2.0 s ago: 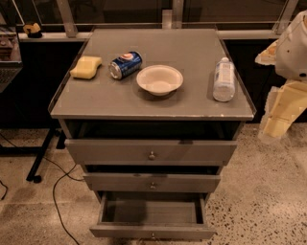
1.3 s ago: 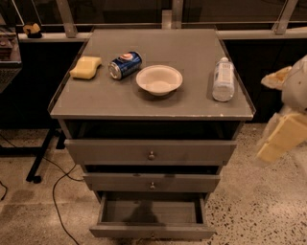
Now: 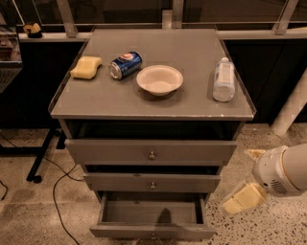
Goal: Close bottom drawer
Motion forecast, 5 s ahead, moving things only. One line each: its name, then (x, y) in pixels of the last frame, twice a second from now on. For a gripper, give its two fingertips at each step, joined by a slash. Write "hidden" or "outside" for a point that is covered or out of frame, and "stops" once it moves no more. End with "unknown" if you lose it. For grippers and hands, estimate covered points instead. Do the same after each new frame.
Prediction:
robot gripper with yellow fingers: (245, 152)/(224, 211) (235, 164)/(224, 196) (226, 176)/(225, 182) (226, 181)/(226, 186) (226, 193)/(226, 197) (222, 202)/(222, 206) (217, 208)/(217, 212) (216, 210)/(216, 214) (211, 217)/(211, 220) (210, 223)/(210, 226) (209, 227)/(209, 230)

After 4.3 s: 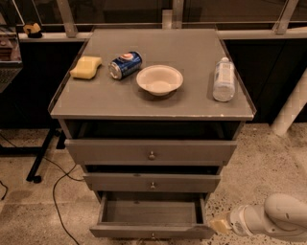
gray drawer with metal knob: (153, 214) (153, 214) (153, 214) (153, 214) (153, 214) (153, 214) (153, 214) (153, 213) (153, 212) (153, 211) (153, 207)
robot gripper with yellow fingers: (210, 221)/(211, 224) (209, 226)/(209, 229) (207, 228)/(208, 231) (205, 229)/(206, 232) (200, 230)/(201, 234) (198, 230)/(199, 234) (197, 232)/(198, 235) (197, 233)/(198, 236) (196, 233)/(198, 236) (196, 233)/(198, 236) (194, 228)/(196, 232)

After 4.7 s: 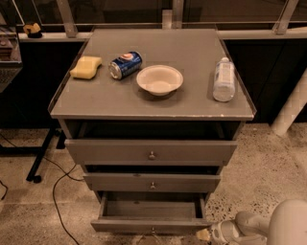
gray drawer with metal knob: (153, 210) (153, 206) (153, 201) (153, 201) (153, 199) (153, 197) (153, 196) stops
robot gripper with yellow fingers: (196, 233)/(198, 236) (194, 226)/(195, 230) (191, 220)/(192, 223) (190, 219)/(191, 222) (188, 216)/(189, 219) (184, 210)/(185, 214) (181, 205)/(182, 208) (179, 203)/(180, 206) (183, 208)/(184, 211) (184, 211)/(185, 214) (181, 209)/(182, 212)

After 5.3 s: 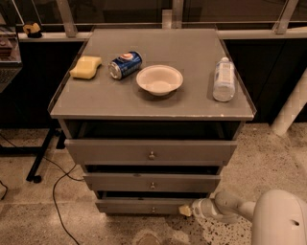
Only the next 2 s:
robot gripper with yellow fingers: (179, 208)/(180, 211) (179, 206)/(180, 210) (177, 203)/(178, 206) (181, 209)/(182, 212) (184, 212)/(185, 215)

